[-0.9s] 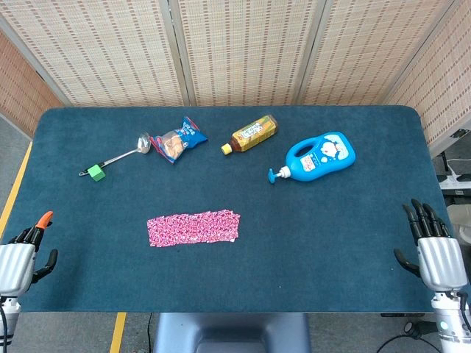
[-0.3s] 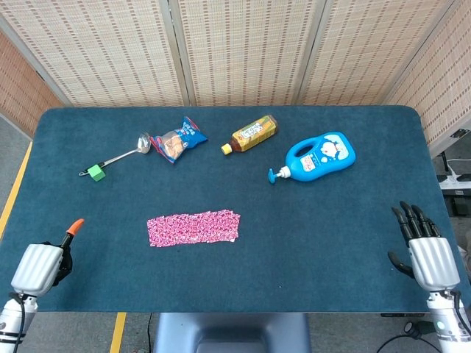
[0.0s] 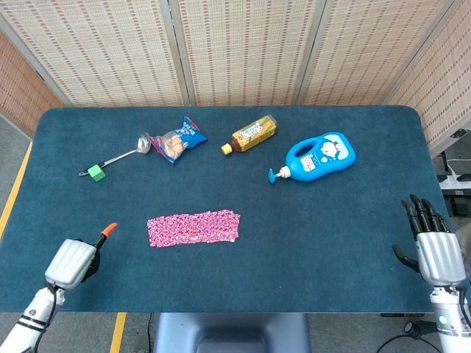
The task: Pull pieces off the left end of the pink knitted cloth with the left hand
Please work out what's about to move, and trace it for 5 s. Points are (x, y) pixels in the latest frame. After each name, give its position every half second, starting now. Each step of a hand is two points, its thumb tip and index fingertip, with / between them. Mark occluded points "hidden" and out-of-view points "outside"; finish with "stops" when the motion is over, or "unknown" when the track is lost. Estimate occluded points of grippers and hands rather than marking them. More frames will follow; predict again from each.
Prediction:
pink patterned card: (158, 232) (158, 232) (158, 232) (158, 232) (158, 232) (157, 232) (144, 230) (119, 230) (111, 232) stops
left robot hand: (97, 254)/(116, 224) (133, 255)/(153, 230) (156, 255)/(177, 232) (156, 253)/(175, 229) (151, 250)/(169, 228) (146, 249)/(164, 227) (136, 245)/(149, 226) (116, 244)/(123, 226) (116, 246)/(126, 223) (141, 252)/(156, 229) (148, 255)/(163, 235)

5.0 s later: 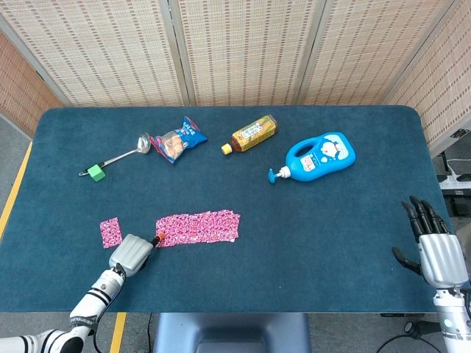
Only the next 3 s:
pink patterned card: (165, 232) (159, 229) (155, 227) (155, 227) (154, 220) (140, 206) (130, 200)
left robot hand: (148, 255)/(163, 235) (143, 252)/(157, 232) (131, 239)/(143, 215) (138, 246)/(150, 225) (137, 243)/(150, 220) (127, 233)/(137, 210) (120, 227)/(127, 206)

